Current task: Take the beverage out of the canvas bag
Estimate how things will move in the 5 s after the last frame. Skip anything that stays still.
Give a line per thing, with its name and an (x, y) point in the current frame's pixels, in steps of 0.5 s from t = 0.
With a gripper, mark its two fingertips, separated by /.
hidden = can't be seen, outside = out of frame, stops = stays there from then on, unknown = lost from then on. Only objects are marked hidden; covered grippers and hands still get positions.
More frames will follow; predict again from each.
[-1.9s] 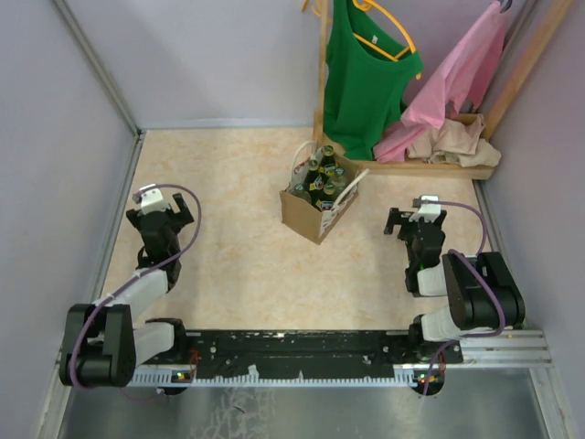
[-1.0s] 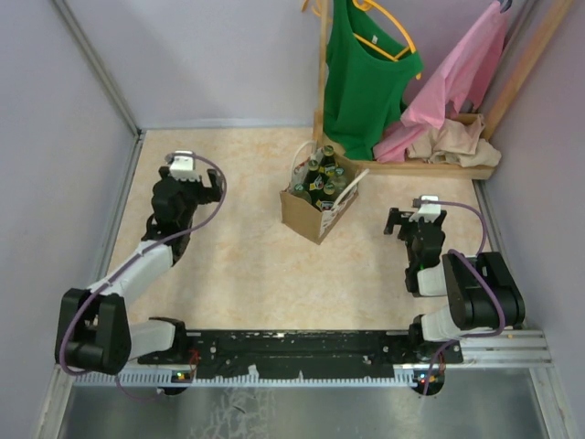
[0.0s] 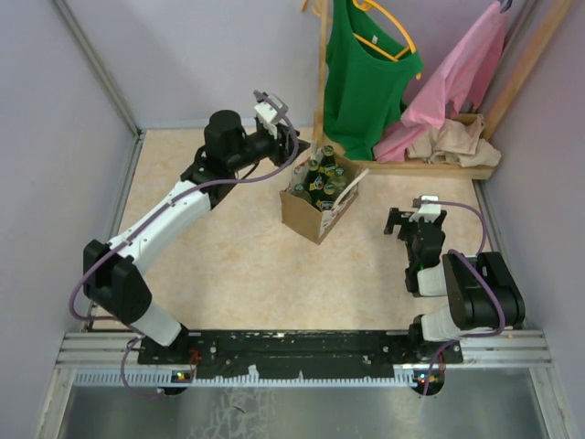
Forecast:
clear glass bottle: (301, 202) (301, 202) (301, 202) (301, 202) (301, 202) (301, 202) hidden hidden hidden (270, 168) (228, 167)
robot's left gripper: (299, 132)/(309, 142) (323, 158)/(324, 160) (311, 171)/(314, 173) (304, 178)/(311, 183) (296, 183)/(307, 190) (298, 185)/(307, 192) (299, 185)/(307, 190) (299, 184)/(307, 190) (298, 159)/(306, 166) (266, 139)/(276, 146) (225, 140)/(235, 143)

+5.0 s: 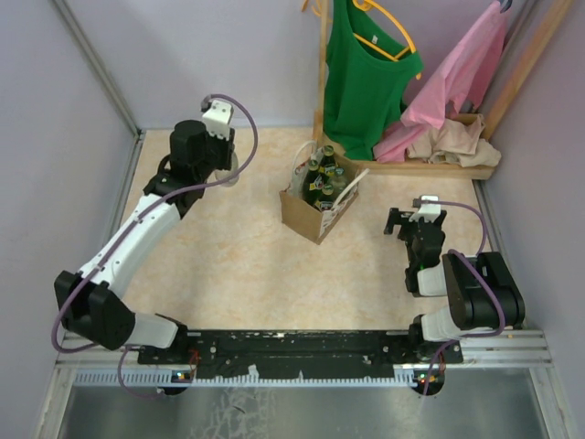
clear glass bottle: (225, 167) (235, 176) (244, 181) (248, 183) (248, 183) (248, 183) hidden hidden hidden hidden (248, 183)
robot's left gripper: (224, 141)/(235, 145) (239, 153)/(249, 155) (242, 161)/(250, 163) (233, 153)/(261, 158) (239, 135)/(268, 146) (308, 169)/(314, 180) (318, 163)/(325, 176) (317, 155)/(327, 167) (315, 155)/(326, 168) (314, 160)/(323, 169) (317, 164)/(323, 170)

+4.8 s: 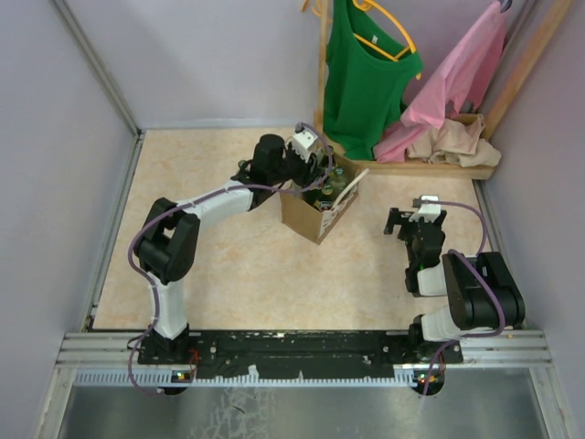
green glass bottle: (313, 185) (313, 185) (308, 173) (302, 160) (287, 146) (240, 169) (200, 189) (208, 189) stops
robot's left gripper: (315, 163)/(323, 170) (317, 164)/(323, 170) (317, 159)/(323, 165) (317, 139)/(323, 146) (286, 111)/(295, 119) (197, 134)/(208, 136) (191, 160)/(201, 161) (198, 163)/(207, 164) (201, 164)/(211, 165) (189, 151)/(215, 155) (204, 133)/(231, 144)

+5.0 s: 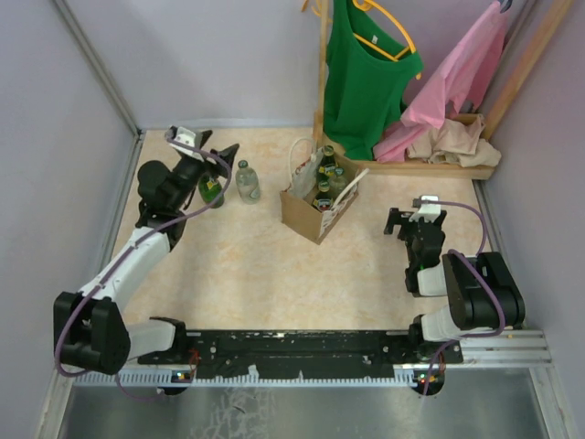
green glass bottle: (327, 169) (327, 169) (327, 169) (327, 169) (327, 169) (327, 169) (327, 169) (327, 167) (325, 159) (320, 150) (281, 142)
robot's left gripper: (213, 131)/(239, 144) (292, 135)/(296, 141) (331, 138)/(334, 146) (338, 143)/(343, 150) (334, 141)/(342, 151) (333, 143)/(342, 152) (332, 146)/(340, 154) (334, 146)/(340, 152) (332, 145)/(338, 151) (328, 113)/(336, 120) (289, 102)/(299, 110)

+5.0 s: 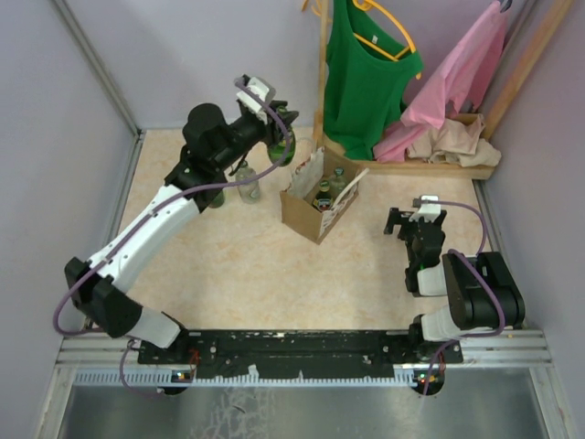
green glass bottle: (281, 142) (243, 197) (236, 207) (242, 213) (246, 218) stops
robot's left gripper: (288, 102)/(298, 110) (244, 160)/(254, 165) (228, 175)/(239, 177) (233, 182)/(243, 183) (239, 187)/(248, 188) (234, 181)/(255, 185) (232, 172)/(261, 181) (278, 159)/(304, 178) (309, 159)/(329, 182) (317, 167)/(336, 190) (318, 168)/(336, 188)

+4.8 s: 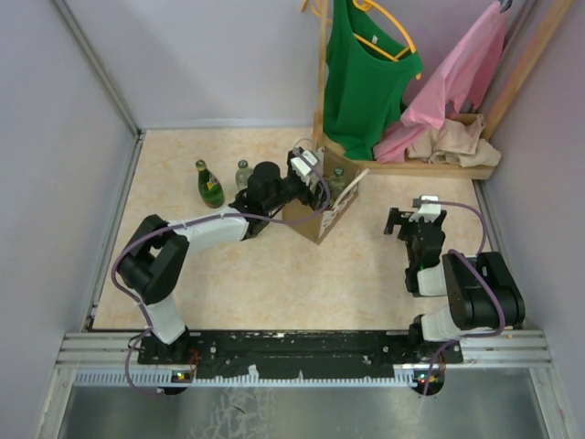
green glass bottle: (323, 203) (322, 202) (322, 200) (315, 180) (289, 148) (221, 165) (204, 204) (205, 220) (207, 224) stops
robot's left gripper: (318, 168)/(336, 188) (320, 166)/(337, 185) (328, 178)/(335, 185) (325, 170)/(332, 178) (290, 112)/(300, 120) (193, 131)/(205, 133) (193, 173)/(204, 173) (196, 189)/(206, 189) (181, 187)/(214, 184) (203, 142)/(237, 146) (313, 122)/(334, 139)

